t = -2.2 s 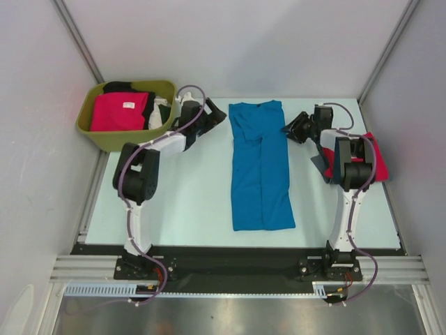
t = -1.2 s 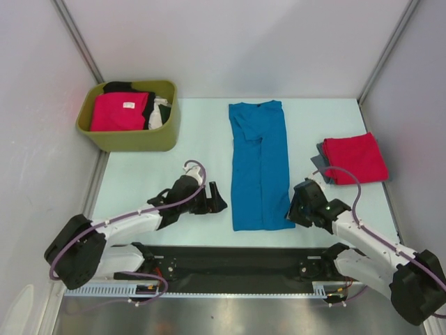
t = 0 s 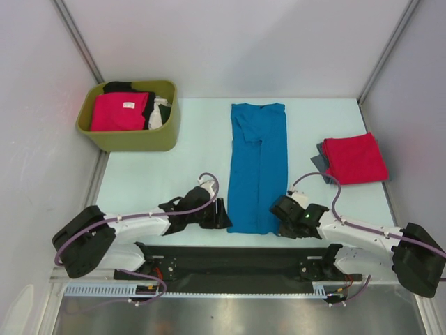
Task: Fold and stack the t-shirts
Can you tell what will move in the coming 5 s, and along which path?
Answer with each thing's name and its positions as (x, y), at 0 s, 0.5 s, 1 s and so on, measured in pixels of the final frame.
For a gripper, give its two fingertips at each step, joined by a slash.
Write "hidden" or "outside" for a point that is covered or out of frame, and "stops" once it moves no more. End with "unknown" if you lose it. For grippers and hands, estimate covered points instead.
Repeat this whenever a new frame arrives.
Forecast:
blue t-shirt: (259, 169) (259, 168) (259, 167) (259, 157) (259, 148) stops
robot's left gripper: (221, 224)/(232, 224) (226, 227)/(232, 227) (229, 230)/(229, 230) (237, 190)/(237, 190) (238, 162)/(238, 162) (235, 151)/(235, 151) (229, 143)/(242, 135) (220, 169)/(234, 164) (224, 175)/(236, 171) (226, 179)/(235, 176) (231, 179)/(236, 178)
robot's right gripper: (282, 233)/(282, 233) (286, 232)/(286, 232) (289, 228)/(289, 228) (293, 191)/(293, 191) (287, 153)/(287, 153) (287, 147)/(287, 147) (282, 136)/(295, 144) (286, 169)/(296, 175) (286, 175)/(291, 178) (287, 179)/(287, 179) (287, 179)/(287, 179)

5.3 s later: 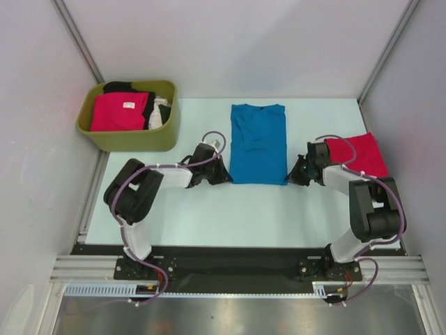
blue t-shirt: (259, 145) (256, 157) (254, 164) (254, 158) (254, 155) (253, 151) stops
robot's left gripper: (232, 180)/(232, 180) (225, 184)/(225, 184) (224, 189)/(224, 189) (224, 159)/(224, 159) (226, 135)/(226, 135) (213, 140)/(227, 133) (217, 145)/(230, 139) (220, 144)/(233, 138) (219, 147)/(232, 142) stops
robot's right gripper: (286, 179)/(286, 179) (287, 179)/(287, 179) (292, 175)/(292, 175) (288, 148)/(288, 148) (284, 129)/(284, 129) (280, 131)/(292, 138) (272, 133)/(283, 138) (275, 136)/(288, 140) (304, 146)/(317, 149) (312, 165)/(324, 166) (325, 164)/(326, 165)

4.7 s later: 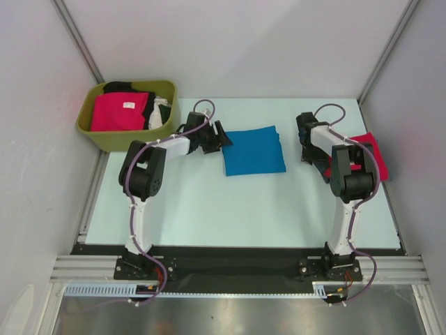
blue t-shirt: (253, 151) (253, 151) (253, 151) (253, 151) (253, 151) (253, 151) (266, 156) (283, 163) (298, 169) (313, 172) (336, 172)
folded red t-shirt: (355, 159) (348, 160) (329, 161) (321, 161) stops
folded gray t-shirt: (348, 161) (342, 161) (325, 161) (317, 162) (317, 162) (317, 162) hidden hidden hidden (317, 162) (317, 162)
robot's left gripper: (220, 149)/(232, 144) (220, 150)/(232, 144) (219, 150)/(230, 146) (219, 150)/(230, 146) (218, 147)/(229, 142) (222, 140)/(229, 137) (226, 140)/(226, 140) (240, 145)/(240, 145) (272, 164)/(272, 164) (293, 165)/(293, 165) (325, 161)/(325, 161)
robot's right gripper: (314, 164)/(326, 165) (325, 164)/(325, 164) (292, 166)/(294, 166) (279, 147)/(296, 151) (271, 132)/(285, 137) (271, 135)/(278, 137) (271, 137)/(271, 137) (283, 139)/(283, 139) (326, 144)/(326, 144) (350, 152)/(350, 152) (372, 158)/(372, 158)

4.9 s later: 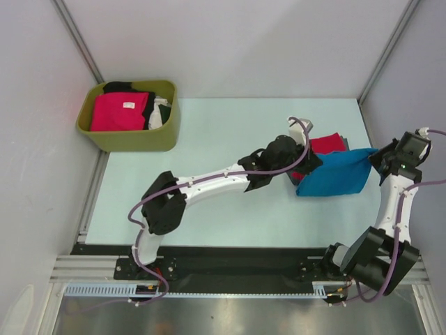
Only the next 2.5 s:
blue t-shirt: (336, 173) (337, 166) (331, 162) (327, 161) stops
robot's left gripper: (322, 162)/(322, 162) (327, 151)/(327, 151) (309, 141)/(309, 141) (279, 144)/(297, 141) (247, 147)/(264, 144) (204, 173)/(224, 172)
robot's right gripper: (372, 158)/(372, 158) (370, 145)/(370, 145) (355, 136)/(355, 136) (342, 128)/(352, 138) (327, 128)/(348, 141) (272, 181)/(295, 181)

